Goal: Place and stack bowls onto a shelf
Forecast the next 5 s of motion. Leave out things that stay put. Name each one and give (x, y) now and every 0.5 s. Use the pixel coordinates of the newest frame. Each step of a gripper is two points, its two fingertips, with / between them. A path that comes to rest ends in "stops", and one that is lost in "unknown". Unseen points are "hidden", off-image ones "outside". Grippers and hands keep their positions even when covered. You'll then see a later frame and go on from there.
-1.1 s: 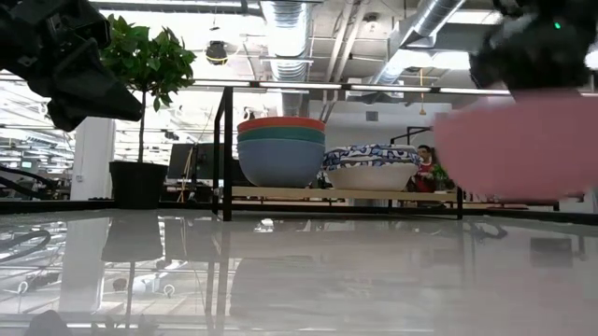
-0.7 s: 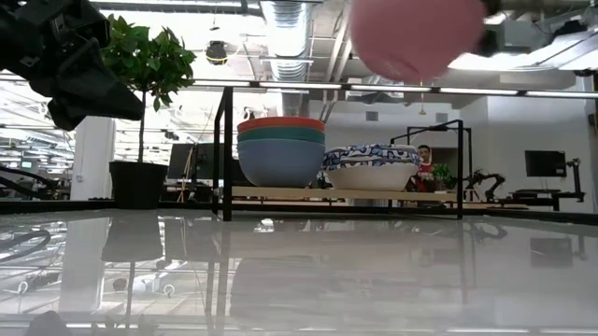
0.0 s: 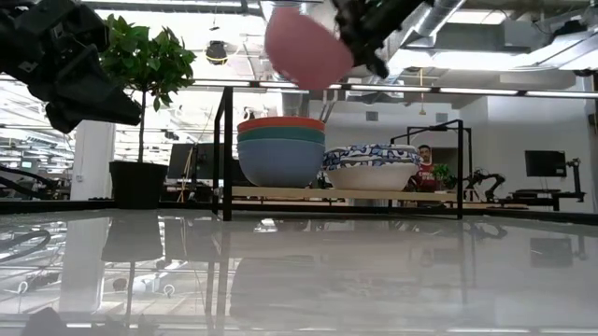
pink bowl: (307, 49) (293, 98) (287, 132) stops
robot's left gripper: (140, 113)/(141, 107) (138, 118)/(138, 112) (138, 118)/(138, 113) (138, 118)/(138, 113) (147, 99)/(148, 92) (135, 115)/(133, 110) (138, 12)/outside (116, 45)/(107, 32) (116, 60)/(106, 49) (114, 64)/(105, 53) (114, 65)/(105, 53)
robot's right gripper: (326, 70)/(327, 72) (312, 112)/(314, 114) (308, 113)/(314, 119) (302, 90)/(308, 98) outside outside outside (478, 39)/(465, 55) (466, 89)/(456, 98) (472, 121)/(462, 130) (473, 123)/(463, 131)

